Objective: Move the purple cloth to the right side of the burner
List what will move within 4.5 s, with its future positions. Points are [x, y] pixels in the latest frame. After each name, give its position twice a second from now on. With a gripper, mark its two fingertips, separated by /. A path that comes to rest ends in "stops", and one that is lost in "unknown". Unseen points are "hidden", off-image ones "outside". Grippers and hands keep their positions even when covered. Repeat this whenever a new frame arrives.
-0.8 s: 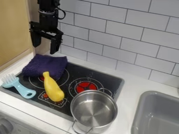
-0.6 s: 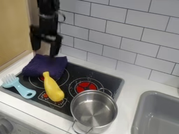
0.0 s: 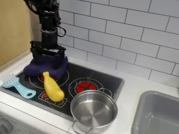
purple cloth: [46, 67] [51, 66] [65, 67] [79, 69] [92, 72] [103, 75] [106, 77] [108, 79] stops
black robot gripper: [37, 64]/[56, 69] [42, 64]/[60, 68] [56, 65]/[74, 71] [69, 66]/[87, 73] [83, 69]/[101, 76] [95, 71]/[113, 79] [97, 72]/[115, 81] [100, 72]/[117, 82] [104, 61]/[123, 70] [96, 54]/[115, 63]

